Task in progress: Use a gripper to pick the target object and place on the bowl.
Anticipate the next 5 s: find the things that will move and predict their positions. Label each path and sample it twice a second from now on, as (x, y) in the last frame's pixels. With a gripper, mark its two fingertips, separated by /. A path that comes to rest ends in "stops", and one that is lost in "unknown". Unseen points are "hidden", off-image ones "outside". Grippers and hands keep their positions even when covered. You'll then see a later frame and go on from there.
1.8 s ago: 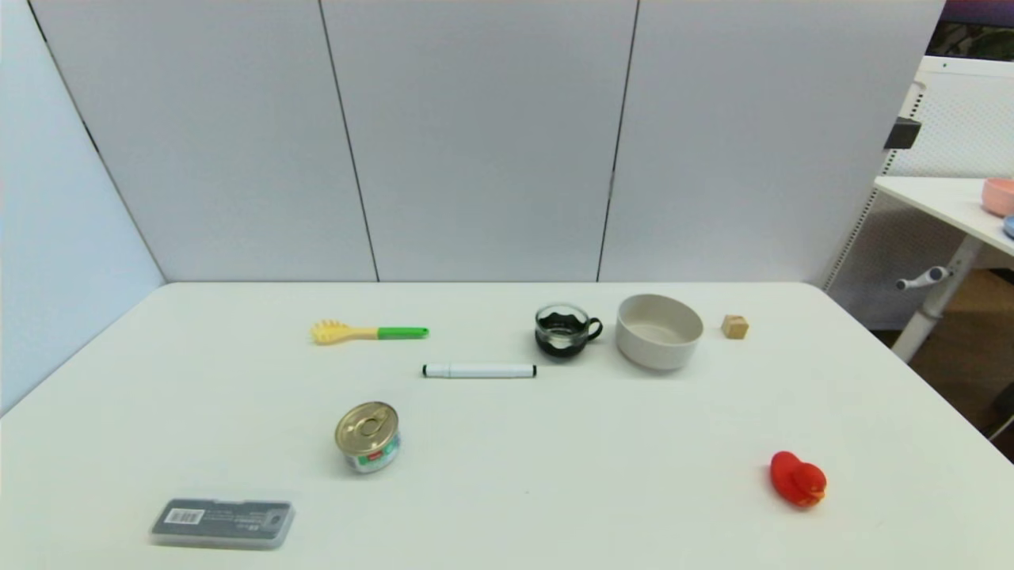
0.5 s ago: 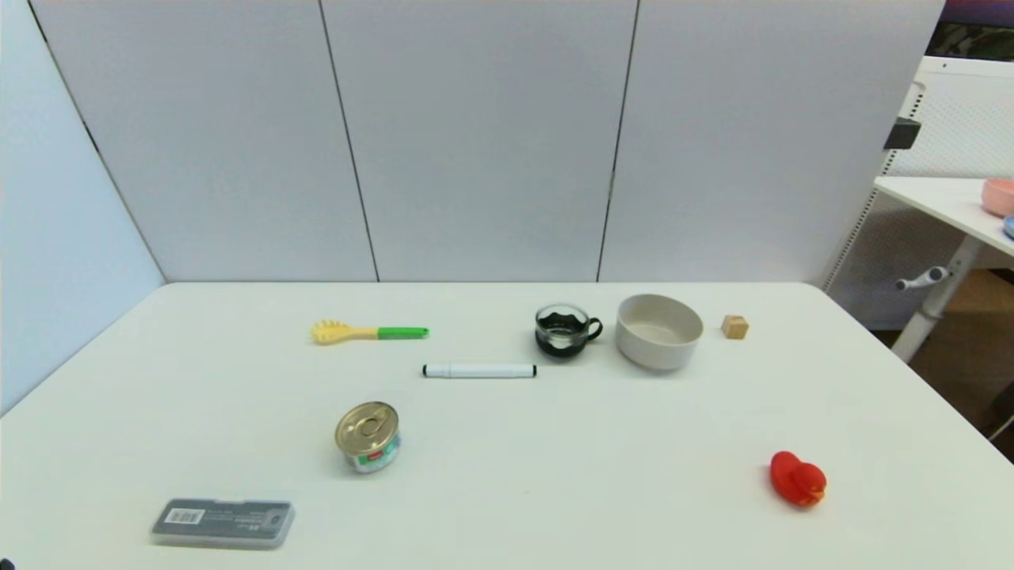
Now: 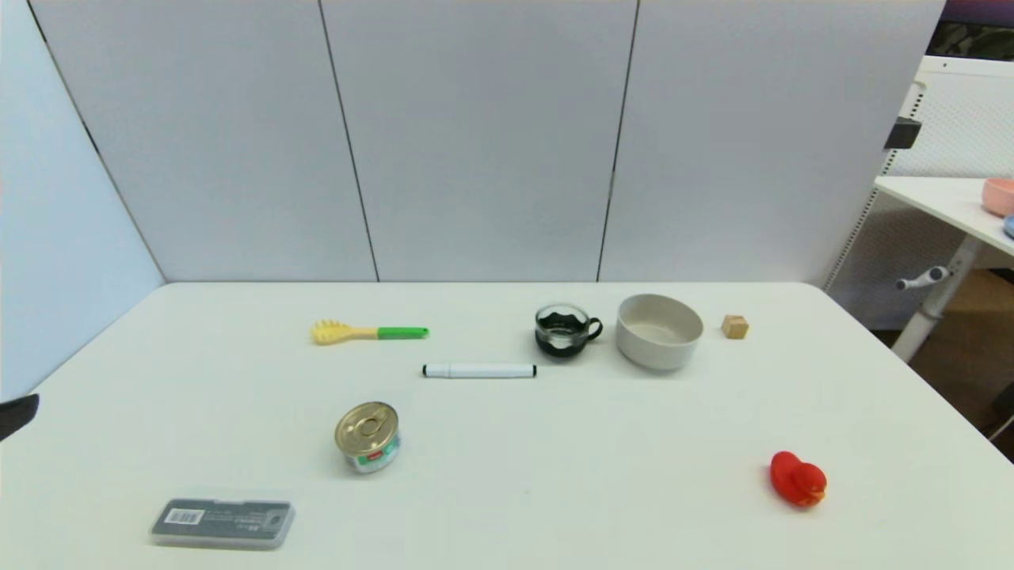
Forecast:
robot's left gripper: outside/(34, 415) (101, 389)/(92, 513) (221, 423)/(156, 536) (255, 452)/(203, 554) (260, 457)/(215, 558) (259, 459)/(218, 560) (258, 467)/(216, 568) (254, 475)/outside stops

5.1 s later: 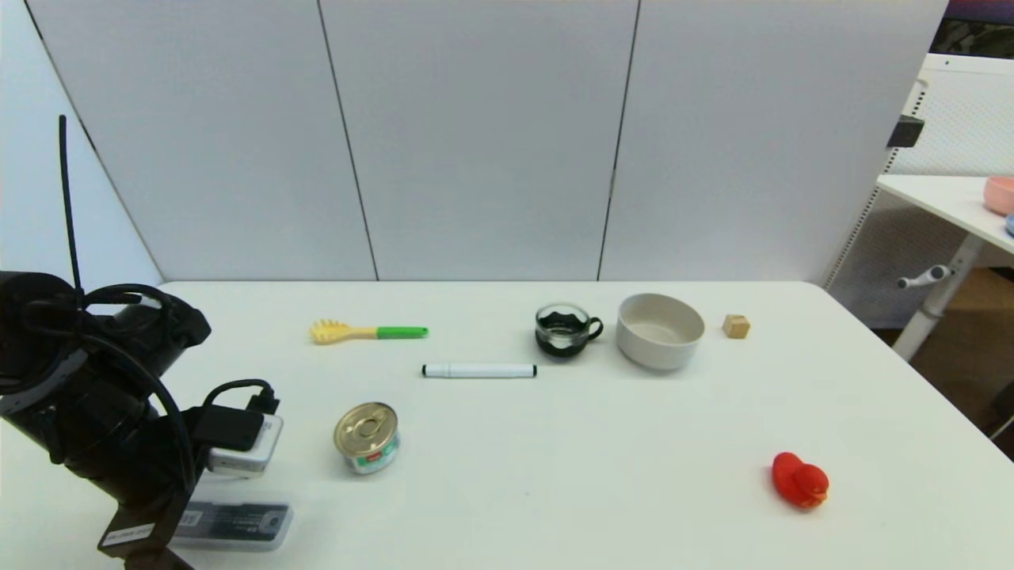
flat gray plastic case: (223, 523) (224, 523) (224, 523) (230, 493) (292, 404) (428, 319) (554, 265) (651, 246) (691, 258) (684, 285) (673, 298)
robot's left gripper: (252, 479)/outside (250, 485)/outside (238, 511)/(224, 543) (240, 499)/(227, 531) (288, 369)/(284, 396) (432, 275)/(436, 298) (566, 273)/(575, 293) (657, 240)/(671, 259) (697, 254)/(715, 271) (690, 284)/(707, 300) (678, 296)/(693, 311)

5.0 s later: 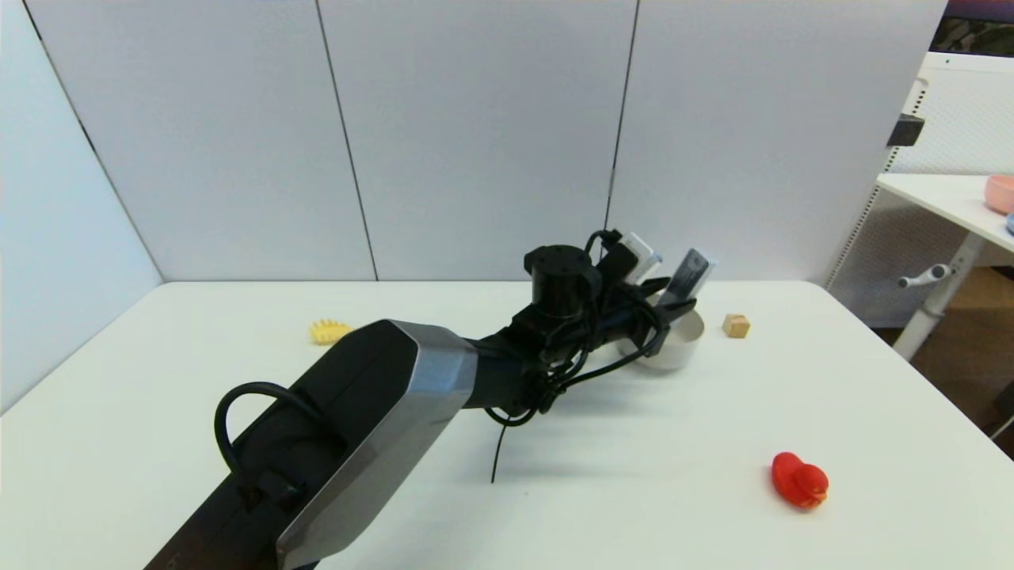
flat gray plastic case: (673, 298) (670, 307) (667, 317) stops
robot's left gripper: (678, 296)/(693, 311) (664, 294)/(687, 318) (652, 276)/(690, 314) (622, 177)/(673, 225) (429, 194)/(487, 264) (48, 334)/(148, 420) outside outside outside outside outside

